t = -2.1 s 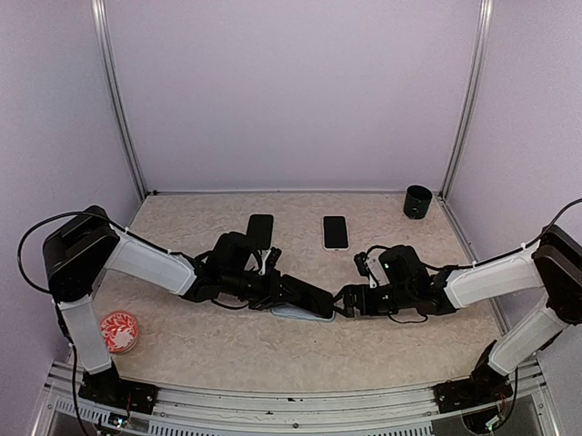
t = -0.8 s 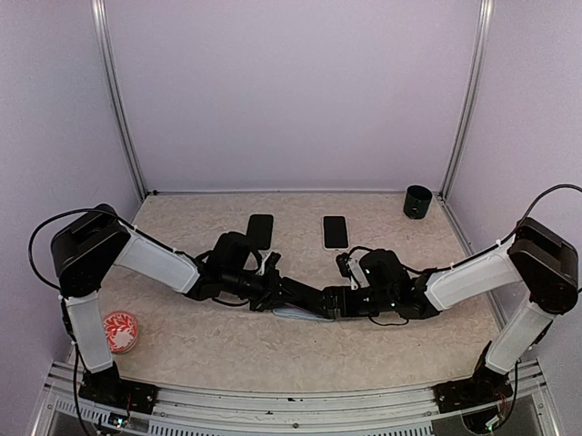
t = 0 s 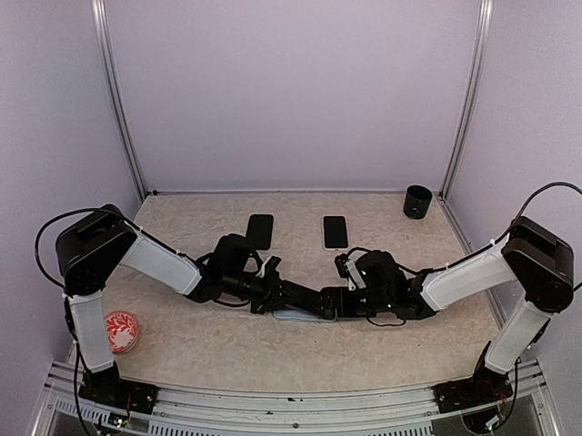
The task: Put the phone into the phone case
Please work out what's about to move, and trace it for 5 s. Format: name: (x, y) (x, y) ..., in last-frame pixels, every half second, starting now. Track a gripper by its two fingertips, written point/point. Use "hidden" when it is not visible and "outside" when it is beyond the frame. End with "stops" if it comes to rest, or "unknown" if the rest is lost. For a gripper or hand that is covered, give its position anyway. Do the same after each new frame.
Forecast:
black phone: (305, 299) (304, 302) (304, 299) (311, 281) (310, 280) (305, 286) (313, 301) (321, 305) (319, 308) (319, 312) (323, 312)
light blue phone case: (305, 309) (303, 312) (306, 310) (318, 303) (319, 308) (319, 308) (320, 311) (320, 314) stops
robot's left gripper: (299, 305)/(300, 303) (296, 307)/(297, 305) (296, 303)/(297, 301) (301, 285)/(302, 283) (296, 285)/(297, 283) (295, 293)/(296, 291) (302, 305)/(303, 304) (310, 308)/(311, 307) (308, 311)/(309, 310) stops
robot's right gripper: (308, 306)/(336, 307) (308, 307)/(335, 307) (323, 282)/(349, 285) (327, 283)/(350, 288) (324, 286)/(345, 292) (324, 289)/(345, 295) (327, 295)/(348, 301) (327, 296)/(348, 303) (326, 301)/(345, 309) (325, 305)/(344, 314) (327, 307)/(347, 315)

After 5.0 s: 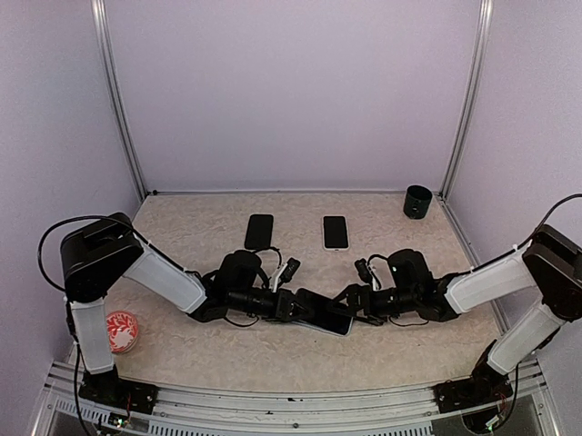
black phone: (323, 312) (324, 311) (321, 314) (320, 313) (319, 311) (317, 306) (315, 299) (313, 295) (310, 292) (307, 290) (303, 294)
light blue phone case: (322, 315) (323, 314) (320, 317) (319, 317) (318, 314) (316, 309) (315, 302) (314, 298) (312, 295) (311, 293) (305, 299)
robot's left gripper: (310, 313)/(312, 313) (312, 312)/(313, 311) (308, 315)/(309, 314) (307, 316)/(308, 316) (306, 313)/(307, 313) (302, 309)/(304, 308) (300, 301)/(303, 300) (295, 295)/(298, 294) (288, 291)/(292, 289) (284, 289)/(289, 287) (281, 290)/(286, 288)
robot's right gripper: (327, 307)/(347, 315) (328, 306)/(348, 314) (333, 308)/(346, 317) (336, 315)/(343, 319) (339, 313)/(343, 315) (339, 307)/(341, 310) (339, 301)/(341, 303) (338, 297)/(339, 298) (336, 294)/(336, 295) (336, 294)/(337, 294) (329, 301)/(330, 304)

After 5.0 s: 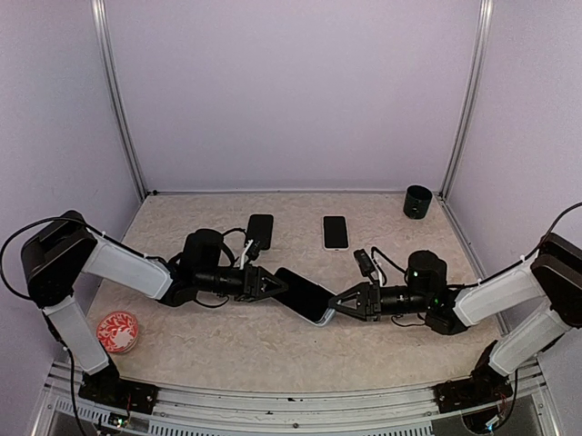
black phone: (303, 294) (299, 296) (297, 300) (295, 304) (295, 305) (294, 304) (294, 301) (290, 302) (286, 303) (287, 313) (296, 330)
light blue phone case: (305, 299) (301, 301) (298, 304) (296, 307) (296, 308) (295, 307) (294, 304) (290, 304) (287, 304) (288, 313) (296, 330)
robot's left gripper: (281, 290)/(286, 288) (283, 284)/(288, 282) (280, 286)/(285, 284) (278, 292)/(282, 289) (277, 293)/(281, 291) (273, 289)/(276, 287) (274, 286)/(277, 285) (266, 286)/(272, 283) (231, 270)/(241, 263) (246, 286)/(259, 279) (257, 287)/(264, 284)
robot's right gripper: (328, 303)/(330, 305) (324, 314)/(325, 316) (321, 315)/(322, 319) (319, 314)/(320, 319) (313, 312)/(315, 317) (307, 311)/(308, 316) (306, 311)/(306, 315) (305, 311)/(304, 313) (306, 312)/(306, 313) (309, 320)/(309, 319) (316, 334)/(316, 333)

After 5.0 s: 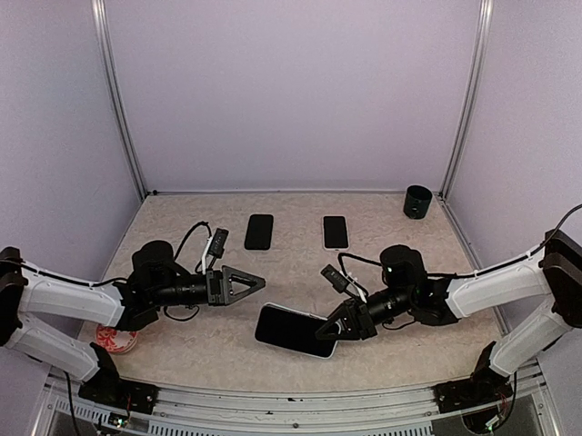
black phone: (296, 331) (296, 329) (298, 323) (300, 323) (301, 323) (293, 315) (290, 311) (291, 310) (292, 311) (293, 306) (295, 297)
light blue phone case: (296, 331) (296, 329) (298, 323) (300, 323) (301, 323) (293, 315) (290, 311) (291, 310) (292, 311) (293, 306) (295, 297)
robot's left gripper: (256, 286)/(263, 283) (270, 308)/(274, 309) (275, 311)/(275, 313) (277, 313)/(277, 314) (278, 313)/(278, 314) (268, 307)/(268, 308) (264, 303)/(264, 305) (265, 304)/(266, 305) (262, 297)/(262, 301) (262, 291)/(261, 298) (269, 301)/(267, 309)
robot's right gripper: (316, 334)/(316, 333) (316, 331)/(316, 330) (319, 326)/(318, 324) (321, 325)/(320, 324) (322, 327)/(322, 324) (329, 321)/(326, 311) (323, 315)/(322, 309) (318, 316)/(317, 315) (319, 317)/(319, 316) (322, 313)/(321, 313) (323, 304)/(322, 303)

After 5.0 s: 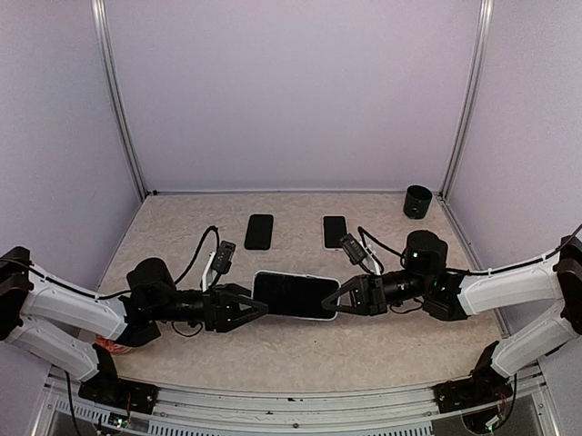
black phone: (296, 296) (297, 296) (298, 296) (300, 295) (303, 286) (306, 282) (307, 283) (308, 287) (310, 291) (310, 293) (314, 295)
light blue phone case: (296, 296) (297, 296) (298, 296) (300, 295) (303, 286) (306, 282) (307, 283) (308, 287) (310, 291) (310, 293) (314, 295)
robot's left gripper: (269, 301)/(267, 309) (271, 304)/(269, 308) (273, 308)/(272, 310) (275, 306)/(275, 308) (271, 296)/(271, 298) (266, 295)/(268, 299) (257, 289)/(261, 293) (268, 290)/(268, 294) (275, 295)/(275, 295) (274, 297)/(273, 297) (263, 298)/(258, 301)
robot's right gripper: (323, 304)/(322, 303) (324, 300)/(323, 300) (324, 305)/(324, 304) (327, 303)/(327, 302) (327, 294)/(326, 293) (332, 292)/(332, 292) (334, 291)/(333, 291) (335, 296)/(334, 295) (336, 300)/(336, 299) (338, 301)/(338, 300) (341, 304)/(340, 303)

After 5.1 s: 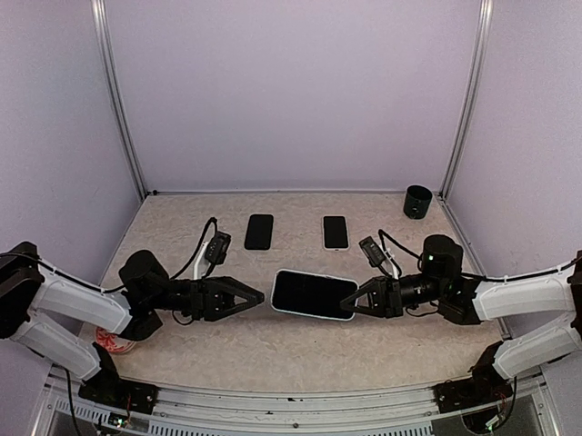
black phone: (315, 295) (315, 298) (315, 301) (314, 303) (313, 305) (318, 303) (320, 298) (322, 296) (327, 293) stops
light blue phone case: (315, 295) (315, 298) (315, 301) (314, 303) (313, 305) (318, 303) (320, 298) (322, 296) (327, 293) stops
robot's left gripper: (263, 297)/(256, 301) (268, 283)/(268, 288) (287, 284)/(288, 289) (286, 288)/(287, 289) (279, 289)/(278, 290) (274, 285)/(272, 288) (279, 298)/(284, 305) (285, 307)/(286, 308) (271, 303)/(270, 305) (274, 296)/(274, 301) (279, 292)/(289, 301)
robot's right gripper: (341, 304)/(341, 303) (342, 307)/(342, 306) (342, 309)/(342, 308) (341, 310)/(340, 309) (341, 310)/(341, 309) (345, 310)/(344, 309) (346, 306)/(346, 305) (347, 304)/(346, 303) (353, 302)/(353, 301) stops

